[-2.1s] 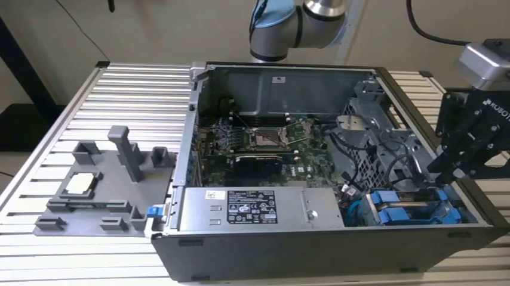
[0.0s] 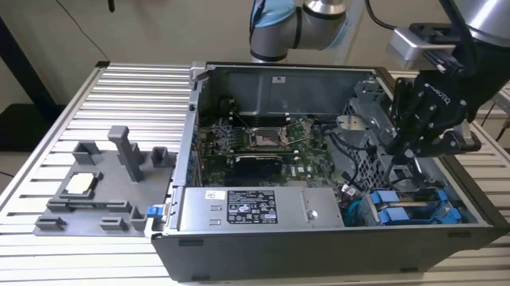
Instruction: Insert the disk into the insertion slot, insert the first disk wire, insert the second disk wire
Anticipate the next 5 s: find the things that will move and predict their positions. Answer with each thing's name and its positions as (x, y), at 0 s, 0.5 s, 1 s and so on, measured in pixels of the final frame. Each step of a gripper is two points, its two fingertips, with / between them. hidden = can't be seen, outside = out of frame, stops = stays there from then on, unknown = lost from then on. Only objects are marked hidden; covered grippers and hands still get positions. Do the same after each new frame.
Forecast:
gripper: (393, 152)/(398, 161) (383, 142)/(388, 149) (376, 138)/(381, 145) (373, 139)/(377, 147) (371, 142)/(376, 149) (370, 144)/(375, 151) (371, 143)/(375, 150) (370, 144)/(375, 151) (365, 144)/(370, 151) stops

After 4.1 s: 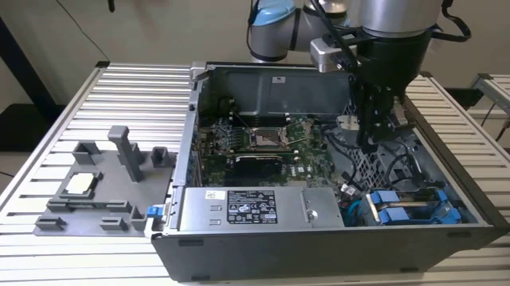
black disk cable: (347, 148) (348, 148) (348, 148) (348, 148) (348, 148) (349, 147) (351, 147) (352, 148) (355, 151) (359, 155) (364, 157)
gripper: (364, 144)/(369, 150) (364, 143)/(369, 149) (361, 143)/(366, 150) (362, 145)/(367, 152) (362, 145)/(367, 152) (362, 145)/(366, 151) (363, 147)/(365, 150) (364, 148)/(366, 151) (369, 157)/(371, 159) (375, 166)/(377, 169) (379, 173)/(382, 176)

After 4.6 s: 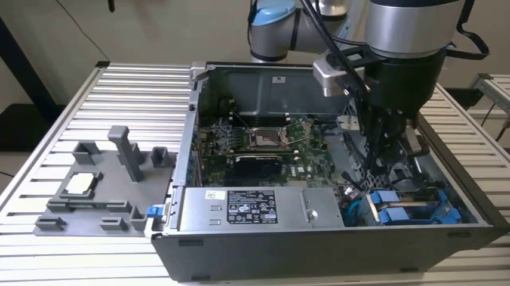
black disk cable: (360, 156) (365, 157) (369, 159) (374, 160) (379, 160) (382, 161) (384, 161) (383, 160) (385, 161) (387, 161) (389, 162)
gripper: (376, 168)/(378, 171) (380, 173)/(383, 176) (386, 174)/(389, 177) (394, 174)/(397, 178) (398, 175)/(401, 178) (402, 181)/(404, 184) (403, 183)/(405, 187) (398, 175)/(401, 178) (397, 176)/(400, 180) (401, 178)/(403, 181) (404, 182)/(406, 186)

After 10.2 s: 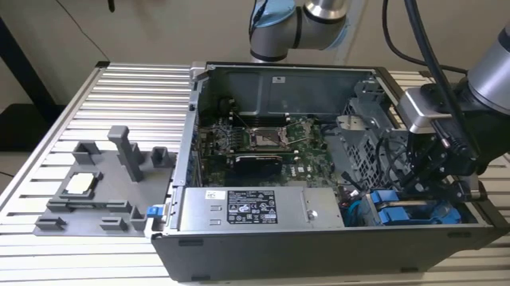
gripper: (409, 184)/(411, 188) (410, 182)/(412, 186) (409, 184)/(411, 187) (409, 185)/(411, 188) (409, 186)/(410, 190) (408, 187)/(410, 191) (408, 187)/(409, 191) (406, 185)/(411, 194) (409, 181)/(414, 190) (416, 173)/(421, 182) (422, 165)/(428, 174)

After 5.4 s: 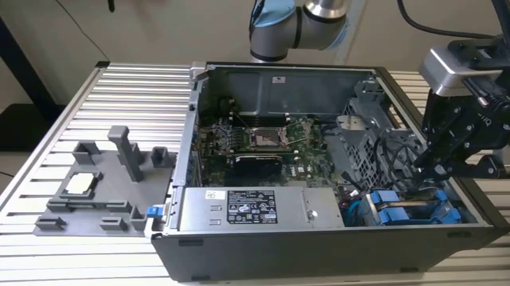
gripper: (423, 164)/(428, 173) (423, 164)/(428, 173) (423, 164)/(429, 173) (427, 163)/(433, 172) (438, 162)/(444, 171) (444, 166)/(450, 175) (448, 166)/(454, 175) (445, 166)/(451, 175) stops

